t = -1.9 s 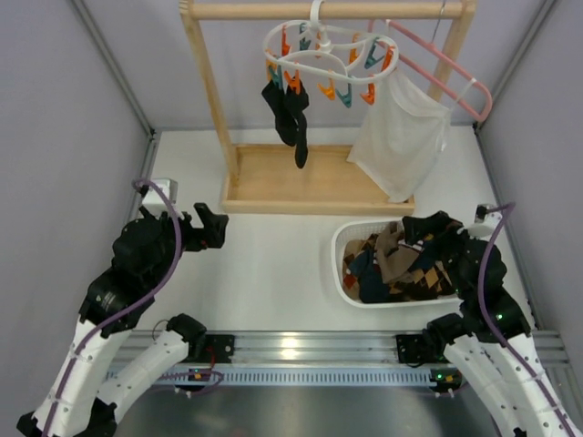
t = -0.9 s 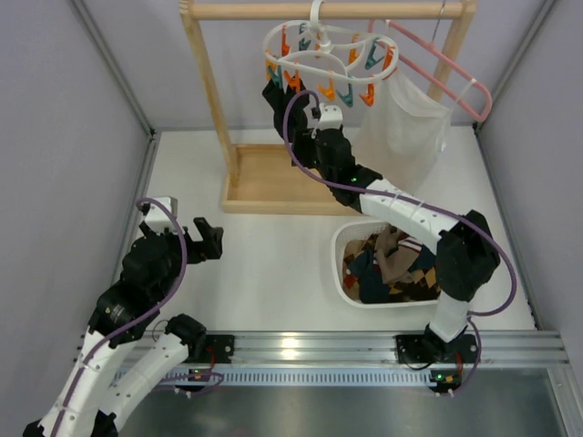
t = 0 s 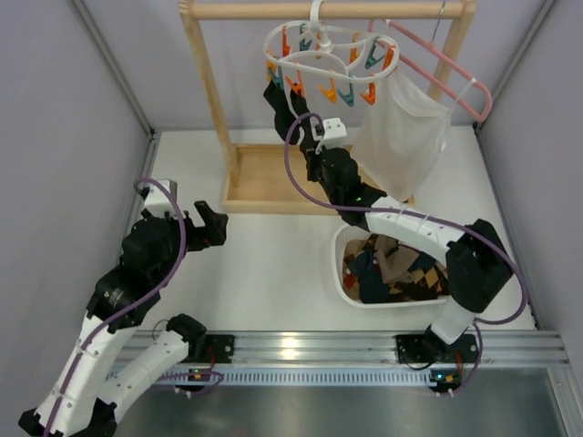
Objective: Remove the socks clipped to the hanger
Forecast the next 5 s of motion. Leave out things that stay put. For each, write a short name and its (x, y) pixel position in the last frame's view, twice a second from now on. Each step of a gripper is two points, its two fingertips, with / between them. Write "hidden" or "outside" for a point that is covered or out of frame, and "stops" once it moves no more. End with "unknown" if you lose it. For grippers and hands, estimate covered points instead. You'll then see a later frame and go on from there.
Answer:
long black sock: (305, 125) (306, 130) (307, 134) (305, 135) (307, 146) (329, 176) (380, 214) (399, 249) (393, 254) (390, 253) (391, 250)
robot's left gripper: (191, 220)/(225, 215) (224, 122)/(259, 112) (266, 86)/(300, 76) (278, 85)/(308, 80) (288, 80)/(305, 78) (290, 78)/(302, 77) (259, 95)/(295, 90) (214, 142)/(249, 135) (185, 188)/(220, 188) (194, 206)/(230, 205) (182, 217)/(217, 213)
robot's right gripper: (309, 155)/(310, 155) (307, 159)/(308, 159) (305, 161)/(306, 161) (303, 164)/(304, 164) (301, 165)/(302, 165) (318, 172)/(319, 172) (383, 211)/(384, 211) (400, 239)/(401, 239) (388, 265)/(389, 265) (377, 250)/(400, 248) (354, 217)/(383, 206)

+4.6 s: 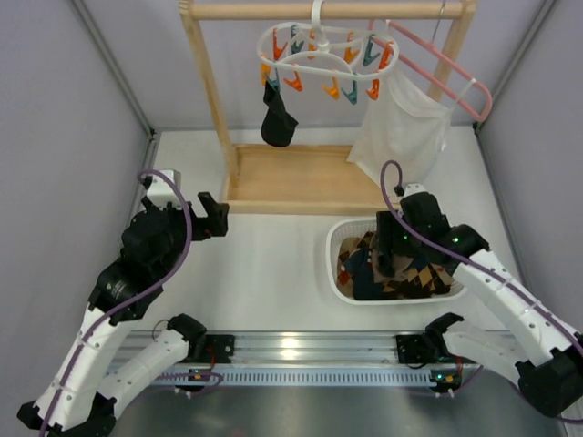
wide black sock: (278, 118) (280, 119) (278, 119) (279, 119) (279, 123) (276, 133) (274, 143) (277, 155) (274, 164) stops
robot's left gripper: (190, 206)/(226, 204) (179, 220)/(215, 215) (182, 220)/(218, 216) (188, 221)/(223, 219) (192, 221)/(227, 219) (194, 154)/(230, 144) (246, 79)/(283, 72) (259, 85)/(291, 81) (282, 104)/(309, 103) (283, 98)/(301, 98) (277, 98)/(302, 97)
robot's right gripper: (377, 244)/(405, 241) (343, 204)/(369, 192) (294, 155)/(319, 134) (277, 147)/(298, 128) (279, 134)/(280, 134) (271, 148)/(272, 147) (271, 165)/(272, 164) (272, 168)/(273, 168) (268, 176)/(268, 175) stops

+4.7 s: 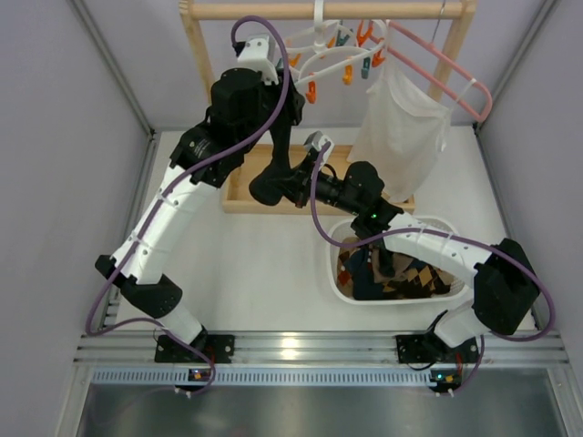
wide black sock: (273, 166) (273, 166) (273, 166) (275, 181) (300, 200) (360, 225) (390, 245) (376, 252) stops
robot's left gripper: (282, 99)/(301, 98) (276, 96)/(301, 95) (280, 96)/(301, 96) (282, 92)/(294, 92) (276, 95)/(301, 94) (240, 135)/(277, 132) (192, 201)/(228, 199) (182, 224)/(219, 222) (176, 226)/(212, 222) (156, 230)/(192, 220) (172, 232)/(207, 227)
robot's right gripper: (267, 180)/(268, 179) (268, 180)/(268, 179) (268, 180)/(268, 179) (268, 185)/(268, 184) (285, 203)/(285, 202) (360, 217)/(361, 217) (399, 234)/(400, 234) (358, 260)/(358, 260) (351, 242)/(366, 240) (379, 220)/(412, 215) (429, 218)/(471, 217)

